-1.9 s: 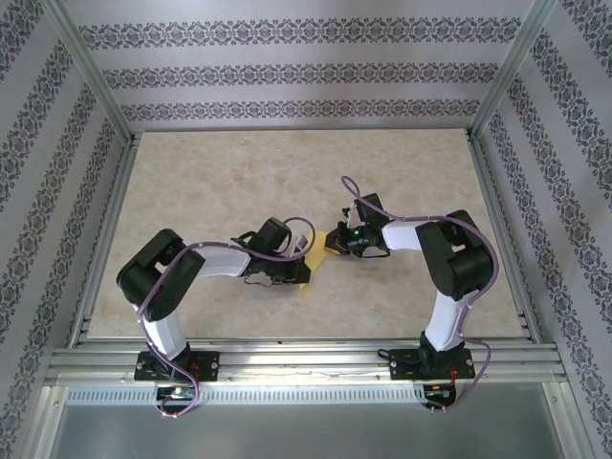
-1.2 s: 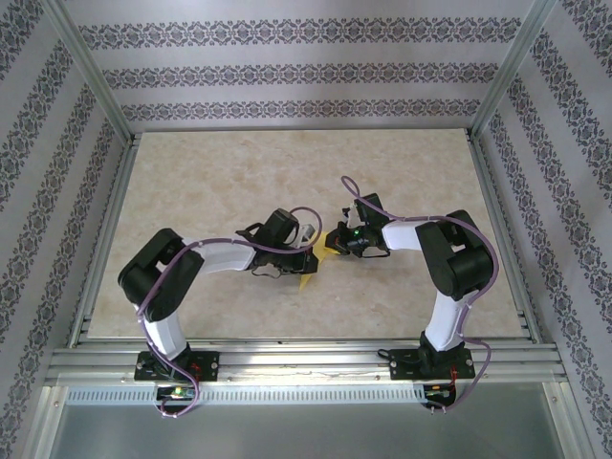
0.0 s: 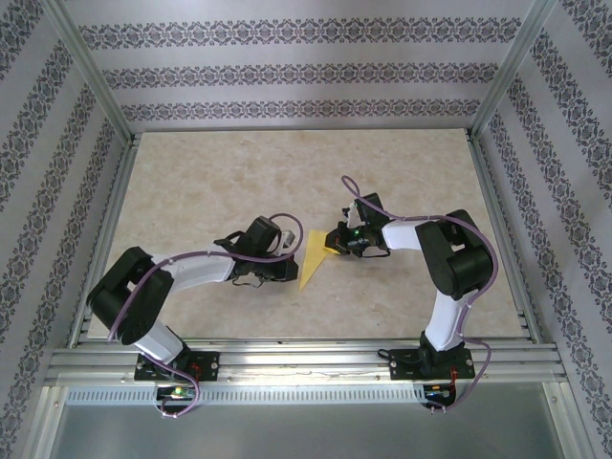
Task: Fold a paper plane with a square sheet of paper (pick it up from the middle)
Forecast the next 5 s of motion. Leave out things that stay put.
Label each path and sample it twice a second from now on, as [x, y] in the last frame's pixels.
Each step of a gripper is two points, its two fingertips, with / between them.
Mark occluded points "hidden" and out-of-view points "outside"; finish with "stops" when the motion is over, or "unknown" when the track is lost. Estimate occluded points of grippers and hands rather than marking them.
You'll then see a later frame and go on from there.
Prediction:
yellow folded paper: [315, 252] [316, 252] [317, 252] [318, 251] [320, 250] [321, 249] [321, 249] [321, 249] [322, 249] [326, 250] [329, 251]
robot's left gripper: [296, 275]/[297, 275] [299, 267]/[301, 266] [302, 269]/[306, 268] [307, 267]/[311, 266] [312, 263]/[315, 261] [313, 261]/[316, 260] [313, 263]/[315, 262] [313, 263]/[315, 262] [313, 263]/[315, 262] [312, 262]/[315, 261] [308, 258]/[319, 253]
robot's right gripper: [325, 246]/[325, 246] [329, 234]/[330, 235] [337, 243]/[339, 244] [328, 251]/[332, 254] [327, 253]/[331, 255] [326, 252]/[331, 255] [318, 250]/[331, 257] [312, 248]/[328, 253] [318, 249]/[333, 252] [332, 252]/[339, 253] [335, 254]/[338, 256]

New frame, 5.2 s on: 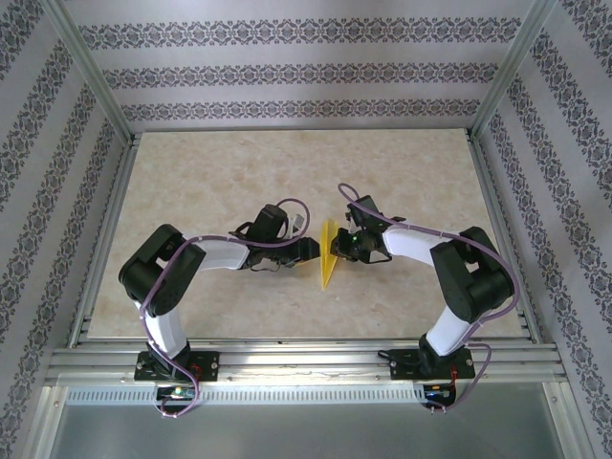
yellow folded paper: [329, 251] [325, 250] [325, 250] [325, 250] [325, 250] [324, 250] [324, 250] [321, 249] [301, 246] [293, 249] [292, 250]
robot's left gripper: [311, 258]/[321, 255] [318, 246]/[327, 245] [316, 250]/[327, 249] [316, 254]/[326, 253] [318, 256]/[327, 255] [319, 261]/[325, 260] [321, 260]/[326, 259] [324, 262]/[325, 262] [297, 252]/[298, 252] [289, 258]/[290, 258] [288, 259]/[290, 260]
robot's right gripper: [333, 252]/[336, 254] [331, 251]/[333, 252] [330, 251]/[333, 252] [330, 251]/[333, 252] [332, 250]/[333, 251] [331, 250]/[332, 251] [331, 250]/[332, 251] [330, 249]/[334, 251] [346, 230]/[355, 236] [350, 238]/[359, 244] [349, 239]/[358, 246]

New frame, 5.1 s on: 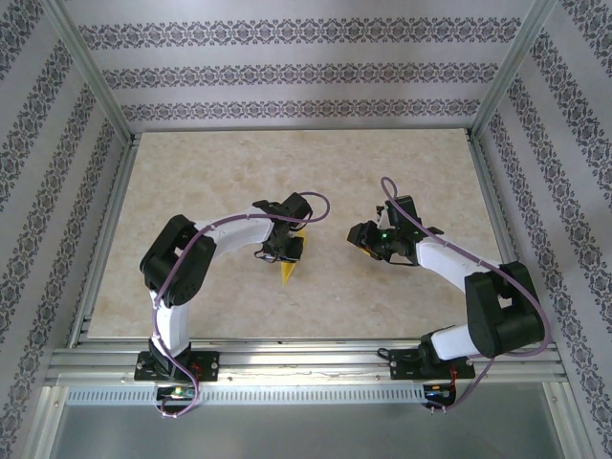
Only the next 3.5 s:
yellow folded paper: [292, 251] [293, 250] [295, 246] [296, 244] [292, 240] [291, 235] stops
robot's left gripper: [287, 260]/[290, 260] [286, 259]/[291, 259] [284, 253]/[295, 253] [285, 249]/[297, 248] [282, 245]/[299, 245] [238, 224]/[274, 222] [168, 223]/[203, 220] [183, 216]/[215, 217]
robot's right gripper: [349, 239]/[358, 246] [348, 239]/[358, 246] [347, 241]/[357, 248] [348, 241]/[358, 248] [352, 237]/[364, 246] [390, 206]/[421, 215] [403, 210]/[436, 215] [398, 213]/[430, 215]

